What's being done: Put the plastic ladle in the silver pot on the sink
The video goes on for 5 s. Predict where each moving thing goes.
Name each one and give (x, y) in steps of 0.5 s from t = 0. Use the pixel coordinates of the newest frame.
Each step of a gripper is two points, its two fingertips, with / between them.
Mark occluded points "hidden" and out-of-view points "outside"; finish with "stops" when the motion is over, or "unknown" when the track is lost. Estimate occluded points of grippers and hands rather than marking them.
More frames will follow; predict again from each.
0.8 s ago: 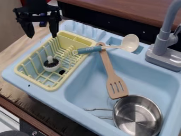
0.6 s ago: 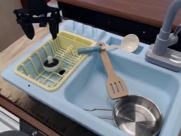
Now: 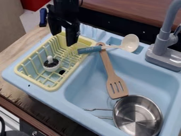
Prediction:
white plastic ladle with teal handle: (110, 46) (110, 46) (110, 46) (110, 46) (109, 45) (108, 42) (104, 35) (105, 50) (107, 64) (109, 80) (109, 93)
black robot gripper: (55, 35)/(70, 46) (75, 37)/(84, 54) (80, 38)/(87, 54) (81, 40)/(89, 56) (85, 47)/(87, 52) (85, 47)/(86, 52) (79, 42)/(81, 47) (80, 56)/(81, 62) (81, 71)/(82, 77) (81, 82)/(82, 88) (81, 90)/(80, 96)

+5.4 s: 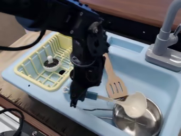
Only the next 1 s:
white plastic ladle with teal handle: (109, 100) (113, 106) (114, 107)
black robot gripper: (79, 94)/(77, 101) (87, 99)/(84, 108) (89, 98)/(84, 110)

